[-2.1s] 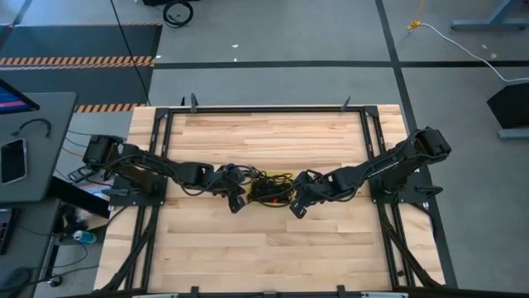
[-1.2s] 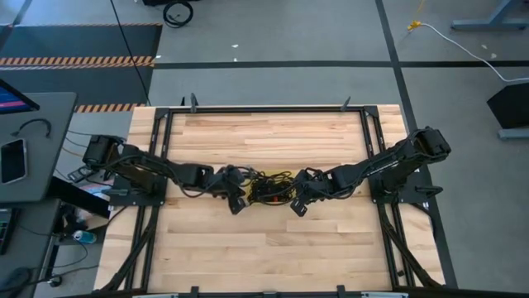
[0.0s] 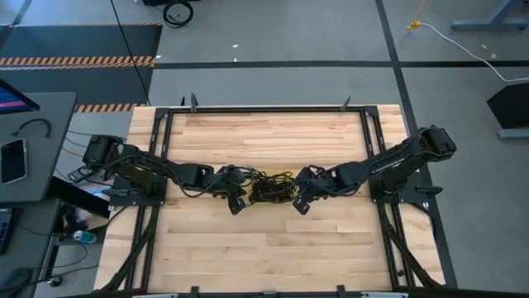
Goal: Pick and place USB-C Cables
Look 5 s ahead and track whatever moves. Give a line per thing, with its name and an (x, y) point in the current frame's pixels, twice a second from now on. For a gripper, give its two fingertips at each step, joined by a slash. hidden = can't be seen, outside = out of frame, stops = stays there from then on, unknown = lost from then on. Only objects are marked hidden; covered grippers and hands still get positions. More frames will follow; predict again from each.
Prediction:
robot's left gripper: (246, 193)/(246, 193) (236, 194)/(236, 194) (217, 152)/(218, 152) (198, 142)/(198, 142) (200, 153)/(200, 154) (205, 161)/(205, 161) (208, 177)/(208, 177) (209, 177)/(209, 178) (209, 173)/(209, 174) (208, 176)/(208, 178) (208, 178)/(208, 180)
robot's right gripper: (298, 192)/(298, 192) (301, 186)/(301, 186) (317, 150)/(317, 150) (357, 121)/(357, 121) (375, 115)/(375, 115) (378, 116)/(378, 116) (385, 117)/(385, 117) (391, 112)/(391, 112) (388, 122)/(388, 120) (374, 146)/(374, 144) (355, 161)/(355, 159)

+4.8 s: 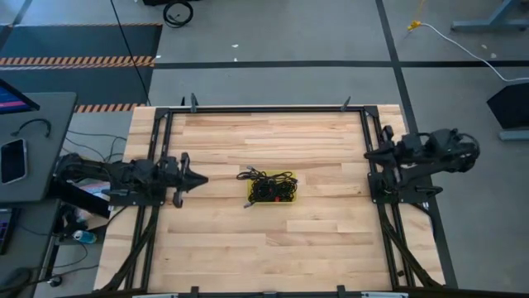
robot's left gripper: (208, 179)/(208, 181) (208, 178)/(208, 180) (208, 170)/(208, 172) (208, 163)/(209, 165) (209, 165)/(209, 167) stops
robot's right gripper: (364, 156)/(364, 154) (339, 172)/(338, 171) (331, 174)/(331, 173) (331, 167)/(331, 166) (328, 181)/(328, 180) (328, 184)/(328, 183) (328, 177)/(328, 176) (328, 175)/(328, 173) (328, 178)/(328, 176) (328, 185)/(328, 183) (328, 184)/(328, 183)

